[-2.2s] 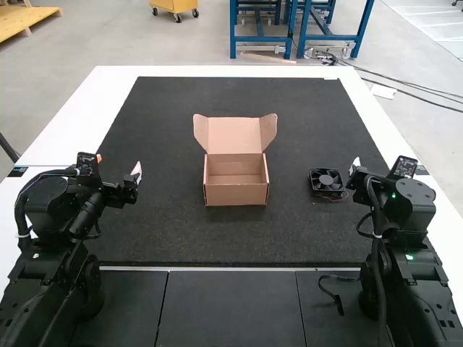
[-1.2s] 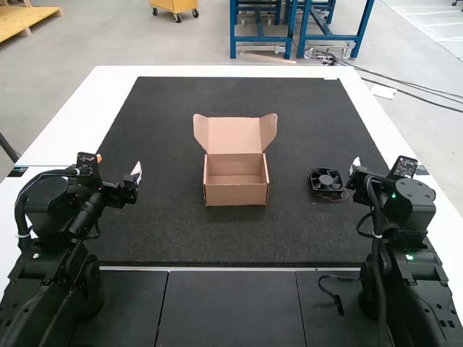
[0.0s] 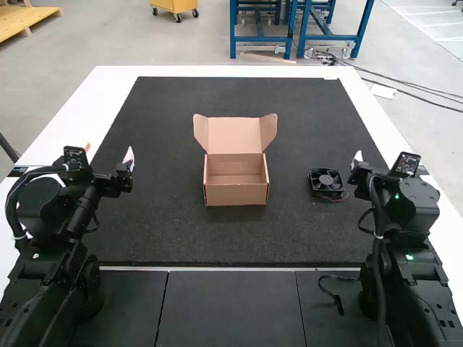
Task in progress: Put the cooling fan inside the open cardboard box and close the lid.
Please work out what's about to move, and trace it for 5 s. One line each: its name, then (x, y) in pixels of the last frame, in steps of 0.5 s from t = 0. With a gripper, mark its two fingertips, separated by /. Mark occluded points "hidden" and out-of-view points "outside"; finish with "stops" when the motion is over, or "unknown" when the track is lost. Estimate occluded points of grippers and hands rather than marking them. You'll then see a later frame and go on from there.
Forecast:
left gripper: (130, 147)/(89, 143) (122, 130)/(79, 128) (123, 115)/(80, 114) (139, 112)/(100, 107) (171, 121)/(137, 109) (197, 133)/(166, 118) (198, 141)/(169, 125) (194, 140)/(165, 123) (194, 138)/(163, 121) stops
right gripper: (360, 151)/(402, 156) (371, 143)/(412, 150) (373, 143)/(411, 147) (365, 138)/(403, 141) (354, 136)/(390, 139) (344, 155)/(381, 157) (340, 169)/(375, 169) (348, 175)/(382, 176) (342, 177)/(376, 178) (337, 178)/(370, 178) (336, 179)/(367, 181)

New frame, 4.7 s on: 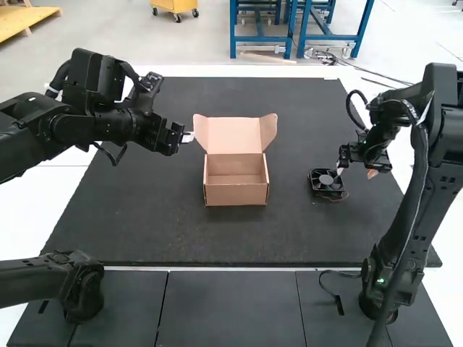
black cooling fan: (326, 182) (326, 182) (326, 182) (326, 182) (326, 182) (326, 180) (325, 169) (306, 161) (288, 152) (266, 152) (247, 158)
left gripper: (195, 136)/(163, 119) (195, 135)/(163, 119) (195, 134)/(163, 119) (195, 134)/(163, 119) (194, 129)/(163, 114) (193, 131)/(162, 115) (189, 135)/(158, 118) (185, 142)/(153, 125) (181, 150)/(149, 132) (179, 154)/(148, 136) (179, 155)/(147, 137)
right gripper: (336, 178)/(368, 179) (336, 179)/(366, 182) (336, 181)/(365, 185) (338, 181)/(355, 187) (339, 182)/(344, 185) (339, 180)/(344, 184) (338, 170)/(343, 173) (321, 162)/(325, 165) (304, 154)/(307, 157) (282, 154)/(286, 158) (263, 160)/(268, 163)

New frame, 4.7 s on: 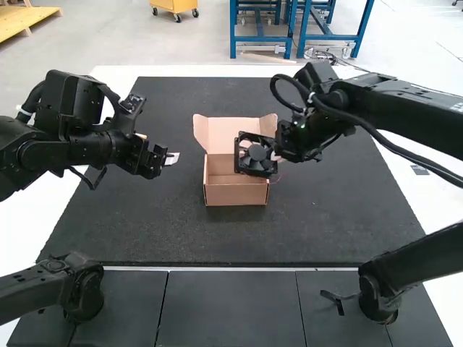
black cooling fan: (255, 155) (242, 161) (230, 166) (234, 160) (232, 160) (234, 162) (235, 168) (234, 175) (234, 183) stops
left gripper: (179, 155)/(148, 137) (179, 155)/(147, 137) (178, 156)/(146, 137) (172, 163)/(139, 144) (172, 163)/(139, 144) (172, 163)/(139, 144) (173, 163)/(140, 144) (174, 163)/(141, 144) (177, 156)/(144, 139) (179, 146)/(148, 130) (178, 134)/(150, 121)
right gripper: (272, 157)/(276, 160) (257, 162)/(262, 165) (244, 166)/(249, 169) (249, 160)/(253, 163) (246, 159)/(251, 162) (247, 162)/(252, 164) (248, 168)/(253, 170) (244, 170)/(251, 171) (232, 160)/(250, 162) (223, 131)/(252, 137) (234, 119)/(261, 123)

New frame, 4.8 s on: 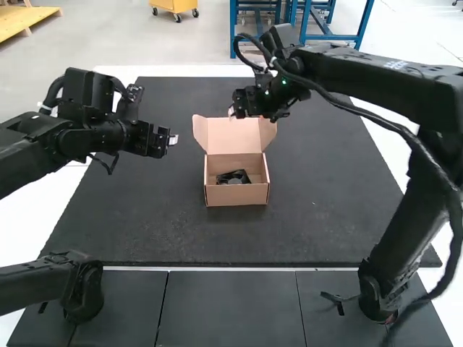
left gripper: (178, 138)/(148, 124) (178, 129)/(152, 116) (178, 120)/(157, 109) (178, 111)/(161, 102) (179, 114)/(174, 111) (183, 119)/(179, 117) (185, 123)/(181, 121) (189, 124)/(185, 122) (193, 125)/(189, 123) (196, 126)/(193, 124) (199, 127)/(195, 125)
right gripper: (230, 119)/(258, 124) (240, 119)/(265, 122) (251, 119)/(272, 120) (261, 119)/(279, 118) (260, 116)/(265, 117) (259, 121)/(263, 121) (258, 118)/(262, 118) (259, 121)/(263, 120) (260, 123)/(264, 123) (262, 122)/(266, 121) (265, 118)/(269, 118)

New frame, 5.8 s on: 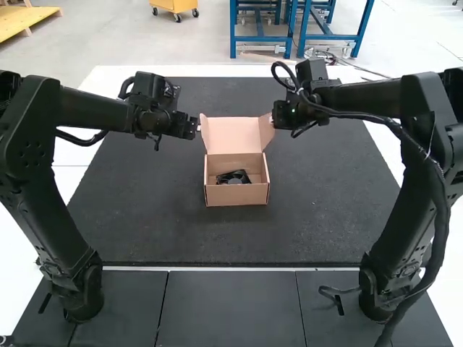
brown cardboard box with hinged lid: (237, 160) (237, 160) (237, 160) (236, 159) (236, 158) (236, 158) (236, 160) (236, 162) (236, 165) (235, 168) (235, 170)
left gripper: (201, 128)/(198, 126) (202, 130)/(199, 127) (206, 133)/(203, 131) (208, 132)/(204, 129) (208, 131)/(204, 129) (207, 137)/(204, 135) (205, 143)/(201, 141) (204, 148)/(200, 146) (204, 153)/(200, 151) (203, 158)/(200, 155) (202, 162)/(199, 160)
right gripper: (270, 120)/(273, 119) (270, 122)/(273, 121) (266, 124)/(269, 123) (262, 131)/(264, 130) (259, 141)/(262, 139) (259, 147)/(262, 145) (259, 152)/(262, 151) (260, 157)/(263, 155) (261, 163)/(264, 162) (261, 170)/(264, 168) (261, 174)/(264, 173)

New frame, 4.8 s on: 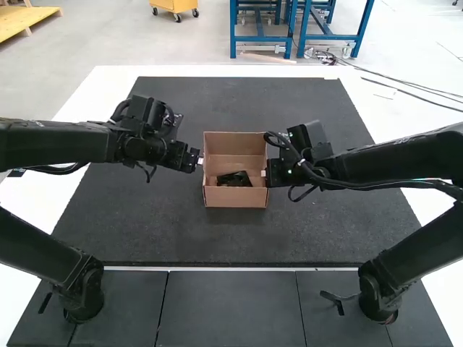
brown cardboard box with hinged lid: (235, 170) (235, 170) (236, 172) (237, 173) (237, 172) (237, 171) (237, 171) (237, 171) (237, 174) (238, 178) (238, 182)
left gripper: (203, 160)/(200, 158) (201, 163)/(198, 161) (200, 164)/(197, 162) (201, 156)/(198, 153) (204, 136)/(200, 134) (210, 128)/(206, 125) (217, 127)/(214, 125) (225, 126)/(222, 124) (230, 136)/(227, 134) (232, 154)/(229, 151) (234, 171)/(231, 168)
right gripper: (261, 173)/(264, 172) (259, 176)/(261, 175) (254, 180)/(257, 179) (254, 178)/(257, 176) (259, 166)/(262, 164) (261, 159)/(264, 157) (262, 154)/(265, 152) (264, 149)/(266, 147) (264, 149)/(267, 147) (264, 153)/(267, 150) (263, 156)/(266, 154)

